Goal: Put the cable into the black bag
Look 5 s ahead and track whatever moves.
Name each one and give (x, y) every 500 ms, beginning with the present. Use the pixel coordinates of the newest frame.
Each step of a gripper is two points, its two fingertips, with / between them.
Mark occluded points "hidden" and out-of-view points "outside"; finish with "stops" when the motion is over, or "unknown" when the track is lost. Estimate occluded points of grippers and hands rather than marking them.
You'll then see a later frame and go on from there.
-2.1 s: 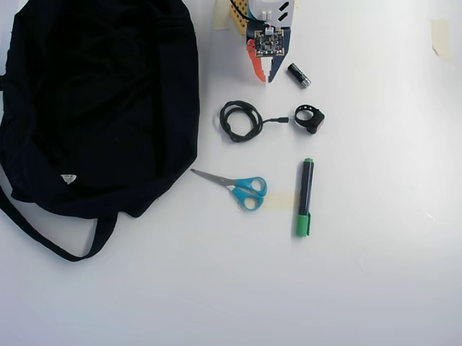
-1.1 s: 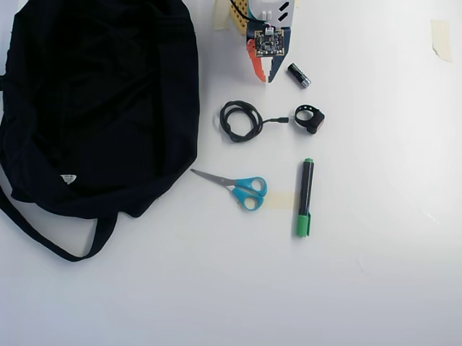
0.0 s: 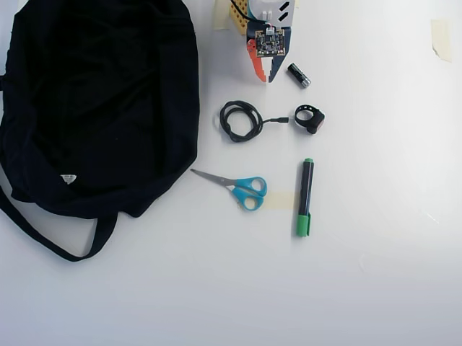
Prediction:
gripper: (272, 79)/(272, 79) (278, 100)/(277, 100) (289, 119)/(289, 119) (305, 157)/(305, 157) (299, 187)/(299, 187) (280, 187)/(280, 187) (281, 188)/(281, 187) (275, 169)/(275, 169) (269, 110)/(269, 110) (268, 99)/(264, 104) (267, 108)/(248, 126)

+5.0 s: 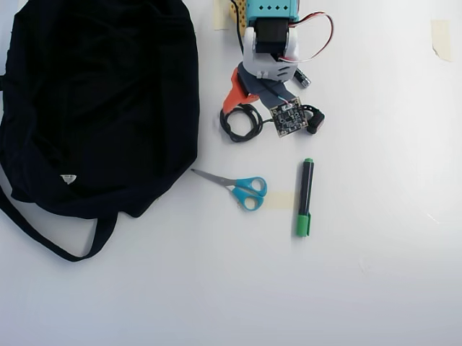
coiled black cable: (245, 121) (245, 121) (245, 122) (246, 121) (249, 119) (251, 117) (255, 117) (263, 109) (256, 105) (233, 100) (172, 83)
gripper: (267, 108)/(248, 126) (268, 113)/(251, 131) (268, 118)/(252, 136) (269, 120)/(260, 130) (269, 119)/(268, 120) (269, 120)/(269, 121) (273, 119)/(272, 119) (276, 111)/(276, 111) (274, 104)/(274, 104) (246, 105)/(245, 105) (189, 100)/(189, 100)

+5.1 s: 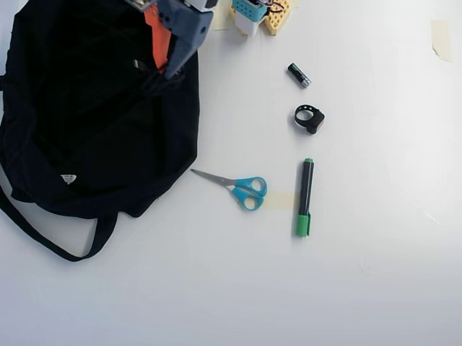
coiled black cable: (157, 79) (90, 36) (101, 81) stops
gripper: (167, 91)/(167, 91) (80, 50)/(80, 50) (106, 48)/(84, 31) (233, 94)/(232, 94) (250, 81)/(250, 81) (256, 83)/(256, 83) stops

